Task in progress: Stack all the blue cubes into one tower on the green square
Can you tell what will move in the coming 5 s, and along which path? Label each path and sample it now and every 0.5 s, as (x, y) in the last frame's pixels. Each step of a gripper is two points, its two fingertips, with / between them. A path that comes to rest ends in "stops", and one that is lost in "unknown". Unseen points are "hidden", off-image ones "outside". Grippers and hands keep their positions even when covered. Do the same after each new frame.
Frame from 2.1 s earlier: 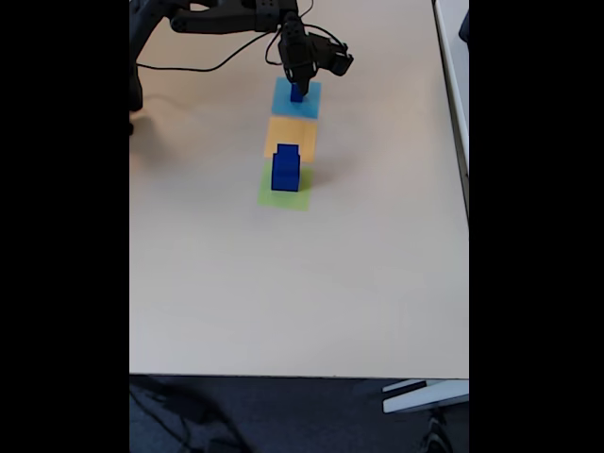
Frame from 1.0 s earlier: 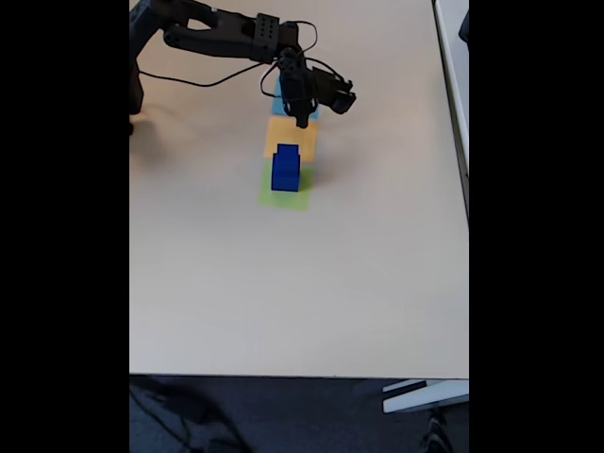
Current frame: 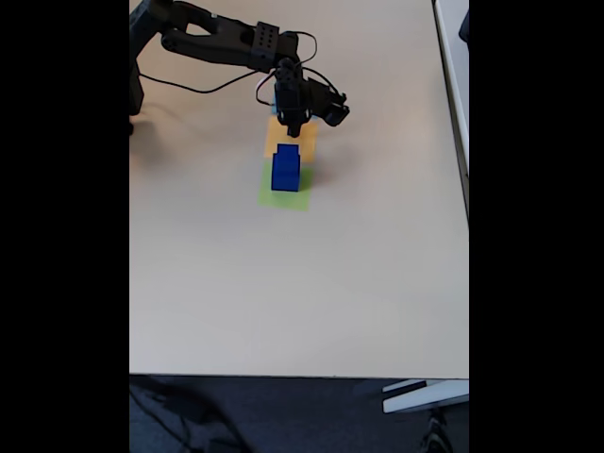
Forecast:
gripper: (296, 131)/(296, 133) (296, 132)/(296, 135) (296, 133)/(297, 144) (305, 122)/(308, 135) (320, 90)/(325, 103) (323, 59)/(328, 90) (311, 69)/(308, 97) (302, 83)/(300, 107) (300, 87)/(298, 106) (299, 89)/(299, 103) (299, 93)/(299, 100)

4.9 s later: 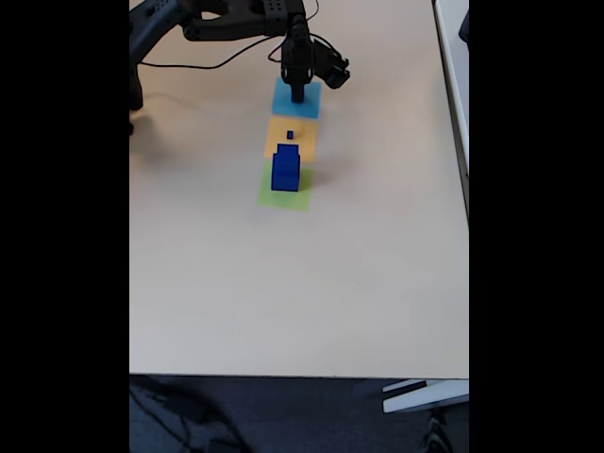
small blue cube: (297, 93) (299, 89) (301, 75) (294, 90) (293, 109) (294, 122) (294, 133) (291, 135) (288, 142) stops
gripper: (299, 93)/(298, 99) (300, 87)/(300, 94) (301, 71)/(301, 78) (294, 89)/(294, 96) (294, 107)/(294, 114) (296, 123)/(295, 131) (294, 130)/(294, 138) (291, 132)/(292, 139) (289, 138)/(289, 146) stops

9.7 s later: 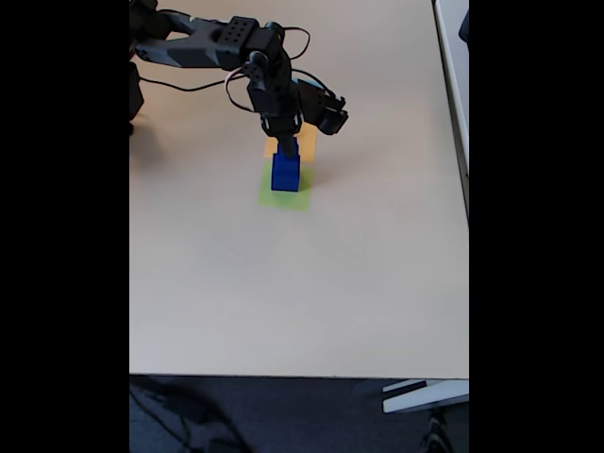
gripper: (290, 143)/(291, 151) (290, 143)/(290, 151) (290, 143)/(290, 151) (290, 143)/(291, 157) (291, 143)/(292, 162) (294, 128)/(297, 146) (308, 69)/(313, 86) (315, 67)/(316, 89) (307, 103)/(305, 123) (298, 121)/(297, 138) (294, 125)/(293, 141)

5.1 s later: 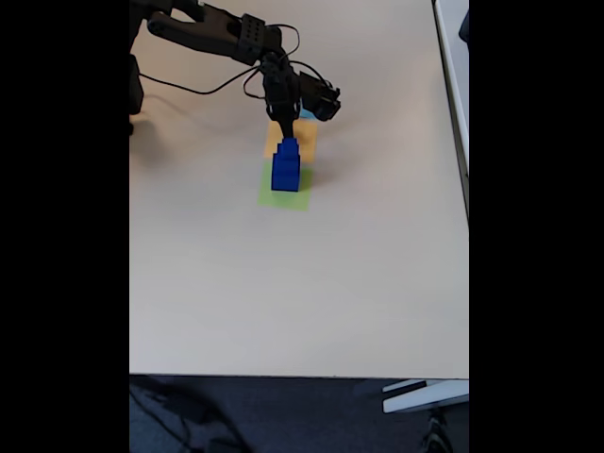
gripper: (293, 125)/(293, 141) (296, 125)/(295, 136) (293, 127)/(293, 137) (293, 130)/(293, 135) (294, 127)/(294, 129) (299, 106)/(299, 109) (295, 106)/(295, 108) (295, 117)/(295, 119) (293, 130)/(293, 132) (293, 135)/(293, 138) (292, 136)/(293, 138)

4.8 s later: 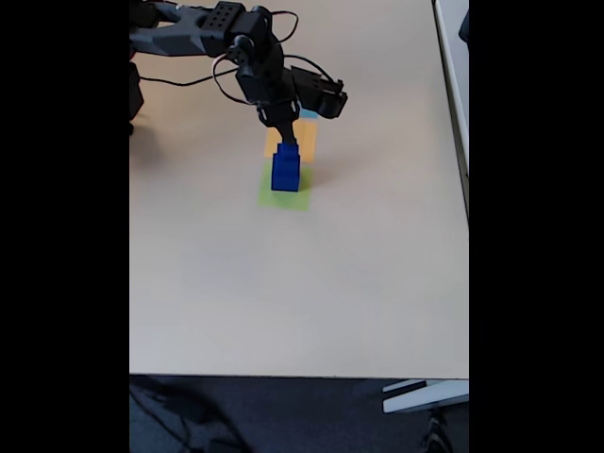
gripper: (292, 136)/(293, 138) (292, 136)/(293, 138) (292, 136)/(293, 138) (292, 136)/(293, 138) (293, 138)/(293, 140) (293, 138)/(294, 144) (293, 138)/(294, 147) (281, 106)/(283, 112) (258, 33)/(259, 33) (249, 47)/(249, 47) (238, 69)/(238, 69)

